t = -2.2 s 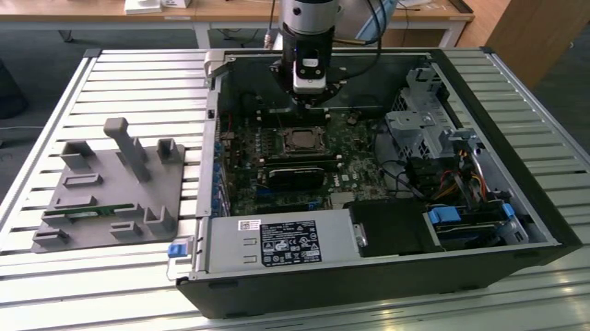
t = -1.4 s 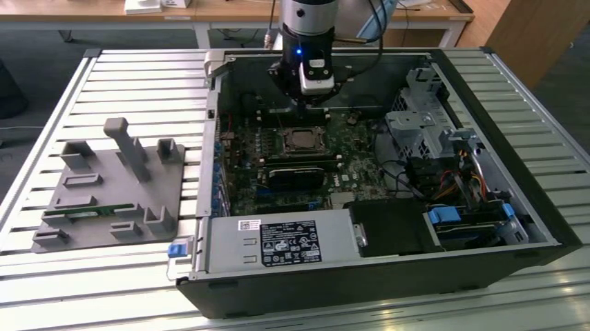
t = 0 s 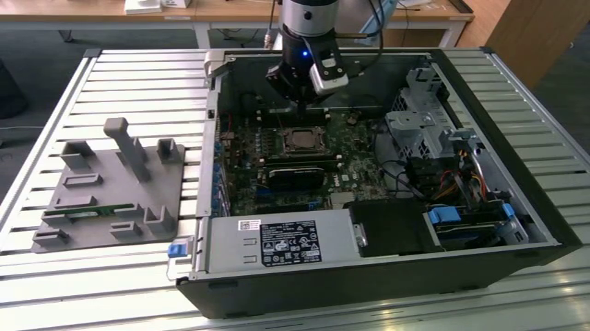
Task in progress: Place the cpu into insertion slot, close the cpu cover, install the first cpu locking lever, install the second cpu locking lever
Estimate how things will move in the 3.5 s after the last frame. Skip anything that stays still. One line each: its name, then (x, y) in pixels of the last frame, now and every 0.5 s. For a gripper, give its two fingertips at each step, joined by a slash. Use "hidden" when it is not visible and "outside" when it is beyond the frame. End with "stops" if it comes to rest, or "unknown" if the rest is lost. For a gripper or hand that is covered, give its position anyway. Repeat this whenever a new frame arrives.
gripper: (300, 122)/(300, 122) (300, 122)/(299, 122) (299, 122)/(299, 122) (299, 122)/(299, 122) (293, 122)/(293, 123) (290, 123)/(290, 123) (289, 123)/(288, 123) (282, 123)/(282, 123)

